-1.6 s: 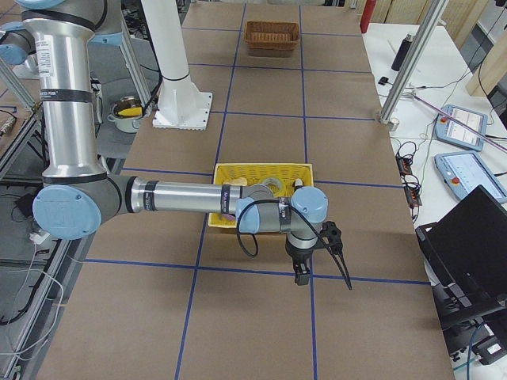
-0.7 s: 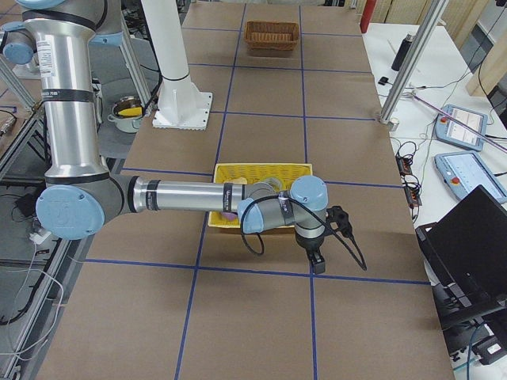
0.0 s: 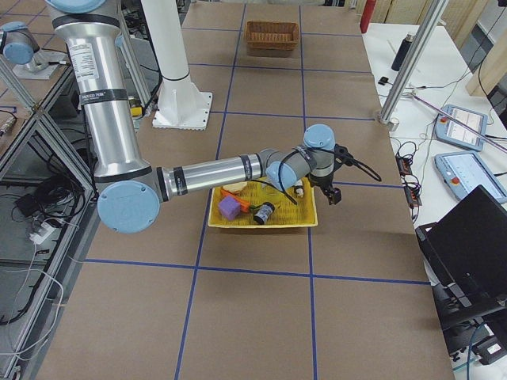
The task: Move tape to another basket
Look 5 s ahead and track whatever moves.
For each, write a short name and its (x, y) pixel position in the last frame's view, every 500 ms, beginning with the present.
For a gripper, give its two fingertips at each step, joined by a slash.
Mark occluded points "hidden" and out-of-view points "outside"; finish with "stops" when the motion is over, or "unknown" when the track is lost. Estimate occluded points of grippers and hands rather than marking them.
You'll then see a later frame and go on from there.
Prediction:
yellow tape roll: hidden hidden (273, 187) (273, 187) (273, 187) (283, 171) (295, 154) (300, 133) (295, 105) (290, 77) (287, 65)
robot's left gripper: outside outside outside outside outside outside outside outside outside/(298, 2) (303, 16)/(298, 16) (299, 31)/(294, 26)
robot's right gripper: (314, 187)/(331, 203) (301, 178)/(318, 192) (282, 182)/(298, 196) (274, 188)/(288, 200) (279, 191)/(283, 195) (286, 183)/(289, 186) (303, 161)/(307, 164) (309, 127)/(311, 130) (301, 99)/(303, 102) (293, 80)/(294, 83) (287, 69)/(288, 72)

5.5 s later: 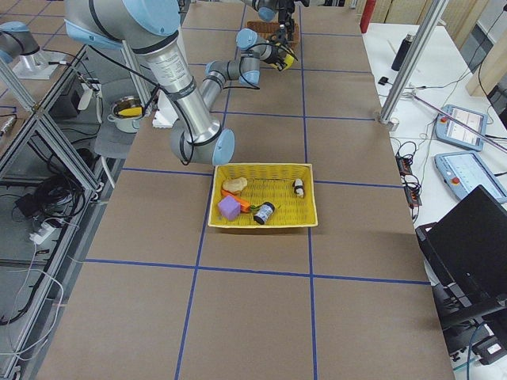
yellow tape roll: (284, 58) (283, 54) (282, 53) (282, 52) (282, 52) (282, 52) (281, 51) (280, 43) (280, 32) (278, 28) (276, 24)
robot's left gripper: (289, 42)/(283, 36) (287, 44)/(281, 39) (287, 45)/(280, 39) (285, 45)/(280, 41) (284, 45)/(280, 42) (284, 46)/(280, 43) (282, 46)/(279, 43) (282, 37)/(279, 35) (281, 22)/(280, 20) (279, 15)/(280, 13) (276, 17)/(276, 15)
robot's right gripper: (284, 62)/(286, 66) (284, 60)/(285, 63) (283, 58)/(285, 61) (284, 58)/(286, 61) (284, 51)/(287, 59) (279, 48)/(286, 64) (284, 59)/(290, 76) (305, 93)/(309, 108) (321, 114)/(328, 130) (331, 133)/(341, 149) (336, 164)/(348, 184)

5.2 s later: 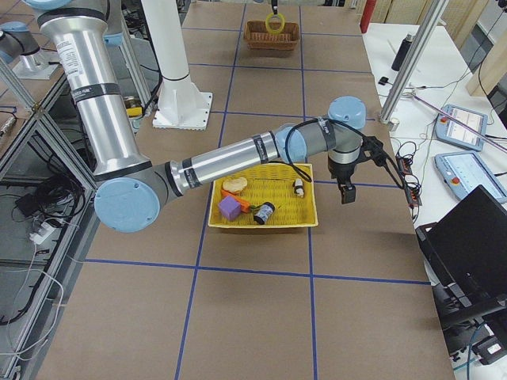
robot's left gripper: (275, 18)/(275, 16) (275, 19)/(275, 18) (277, 21)/(277, 20) (277, 22)/(277, 19) (279, 20)/(278, 17) (291, 5)/(289, 2) outside outside outside outside outside
robot's right gripper: (335, 179)/(344, 202) (315, 223)/(321, 250) (309, 233)/(315, 261) (310, 233)/(316, 260) (309, 233)/(315, 260) (309, 233)/(315, 261) (308, 233)/(314, 261) (306, 235)/(312, 263) (305, 237)/(310, 265) (305, 238)/(310, 266) (302, 242)/(307, 270)

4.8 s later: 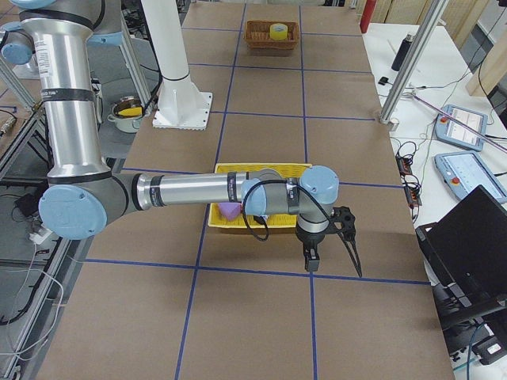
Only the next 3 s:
robot's right gripper: (304, 240)/(308, 267) (301, 243)/(305, 270) (301, 243)/(305, 271) (300, 245)/(303, 274) stops

